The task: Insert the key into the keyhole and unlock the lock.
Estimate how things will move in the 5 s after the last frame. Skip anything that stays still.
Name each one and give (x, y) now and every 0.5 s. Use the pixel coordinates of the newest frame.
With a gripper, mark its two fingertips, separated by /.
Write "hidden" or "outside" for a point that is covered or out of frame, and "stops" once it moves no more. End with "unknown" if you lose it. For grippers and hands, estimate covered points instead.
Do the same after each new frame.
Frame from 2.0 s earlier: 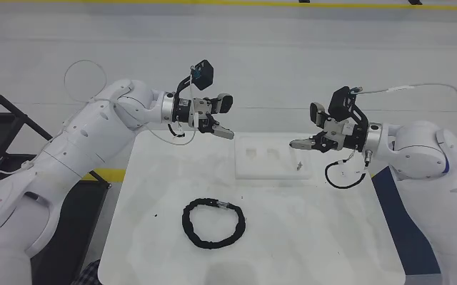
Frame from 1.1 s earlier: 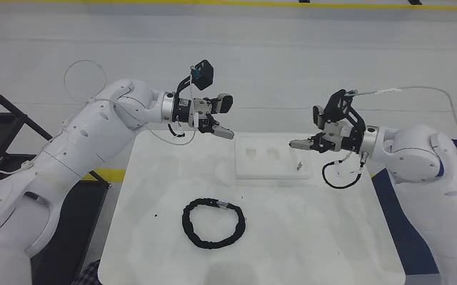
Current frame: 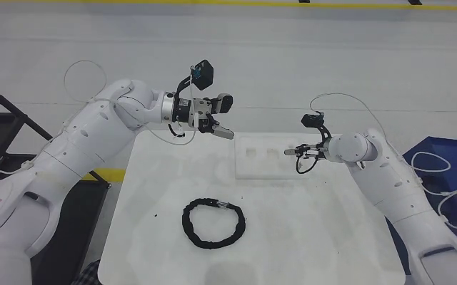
small silver key: (299, 166) (299, 166) (299, 166) (299, 166) (299, 166) (299, 165) (296, 158) (294, 152) (292, 149) (300, 142) (301, 142)
robot's right gripper: (283, 152)/(313, 153) (283, 152)/(313, 153) (281, 160)/(311, 159) (282, 166)/(308, 164) (291, 165)/(303, 165) (294, 167)/(298, 167) (298, 165)/(298, 165) (293, 153)/(293, 153) (293, 147)/(293, 147) (302, 141)/(302, 141) (304, 141)/(304, 141)

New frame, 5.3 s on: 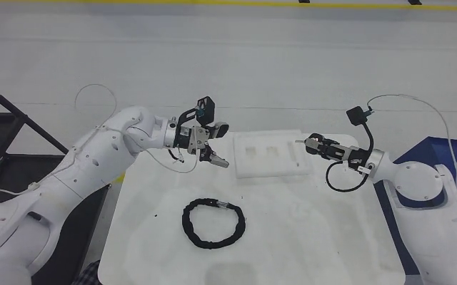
small silver key: (302, 142) (302, 142) (302, 142) (302, 142) (302, 142) (302, 142) (302, 142) (302, 142) (302, 142) (298, 150) (291, 169)
black chain lock: (214, 223) (214, 223) (214, 223) (214, 223) (214, 223) (214, 223) (214, 223) (214, 223) (218, 219) (229, 209) (243, 201)
robot's left gripper: (228, 128)/(228, 167) (223, 159)/(220, 197) (220, 166)/(216, 203) (221, 167)/(218, 204) (219, 170)/(214, 209) (222, 181)/(212, 220) (225, 187)/(214, 222) (225, 198)/(221, 211) (230, 199)/(230, 200) (246, 187)/(246, 188) (255, 186)/(255, 187)
robot's right gripper: (304, 141)/(304, 141) (304, 141)/(304, 141) (304, 141)/(304, 141) (304, 141)/(304, 141) (304, 141)/(304, 141) (304, 141)/(304, 141) (304, 141)/(304, 141) (304, 141)/(304, 141) (304, 141)/(304, 141) (302, 144)/(302, 144) (292, 170)/(293, 169)

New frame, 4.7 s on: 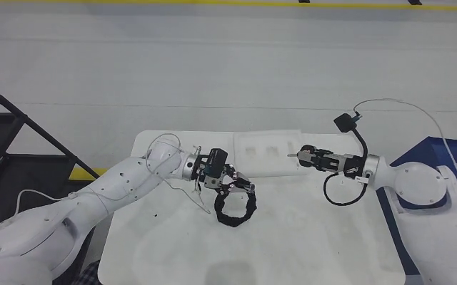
small silver key: (295, 155) (289, 177) (288, 176) (289, 174) (291, 171) (290, 171) (290, 170) (290, 170) (290, 170) (289, 170) (286, 170)
black chain lock: (236, 204) (248, 199) (251, 197) (255, 190) (263, 179) (265, 179) (266, 179) (267, 181) (267, 183) stops
robot's left gripper: (250, 187)/(250, 188) (258, 183)/(257, 185) (262, 178)/(261, 180) (262, 173)/(262, 175) (277, 165)/(277, 167) (279, 168)/(279, 170) (278, 165)/(278, 167) (278, 166)/(278, 168) (279, 166)/(279, 168) stops
robot's right gripper: (296, 154)/(297, 154) (292, 176)/(292, 176) (291, 174)/(291, 174) (292, 171)/(293, 171) (295, 169)/(295, 169) (294, 167)/(295, 167) (290, 167)/(291, 167) (289, 168)/(289, 167) (288, 167)/(289, 167) (287, 168)/(288, 168) (284, 168)/(285, 168)

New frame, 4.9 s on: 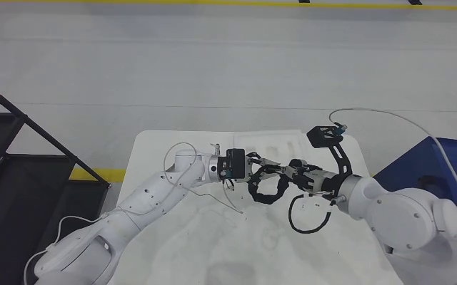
small silver key: (286, 170) (283, 170) (287, 171) (288, 165) (286, 172) (288, 175) (288, 177) (287, 179) (284, 182) (272, 188) (265, 197)
black chain lock: (268, 185) (268, 185) (262, 188) (257, 184) (254, 190) (256, 192) (257, 195) (259, 199) (260, 202) (254, 204) (252, 208)
robot's left gripper: (281, 168)/(281, 169) (281, 168)/(281, 170) (276, 172)/(276, 174) (275, 167)/(275, 169) (272, 173)/(272, 175) (273, 177)/(273, 178) (272, 178)/(272, 180) (273, 181)/(273, 182) (273, 182)/(272, 184) (257, 185)/(257, 186) (250, 197)/(250, 198)
robot's right gripper: (285, 168)/(285, 168) (271, 167)/(297, 161) (276, 181)/(309, 146) (279, 207)/(301, 164) (283, 209)/(301, 159) (283, 204)/(294, 157) (286, 176)/(287, 174) (283, 178)/(283, 178) (283, 181)/(283, 180) (282, 202)/(302, 164) (280, 205)/(301, 164)

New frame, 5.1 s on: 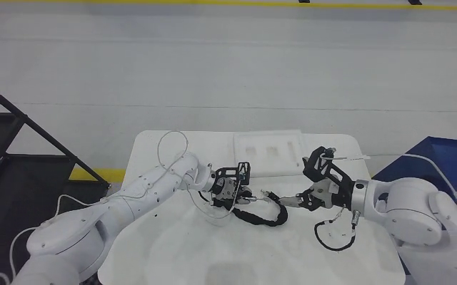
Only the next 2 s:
small silver key: (264, 199) (268, 215) stops
robot's left gripper: (250, 199)/(250, 201) (254, 177)/(251, 210) (246, 119)/(246, 160) (228, 93)/(232, 134) (222, 89)/(227, 129)
robot's right gripper: (279, 204)/(300, 164) (277, 202)/(295, 160) (282, 186)/(292, 141) (292, 150)/(299, 105) (295, 141)/(302, 96)

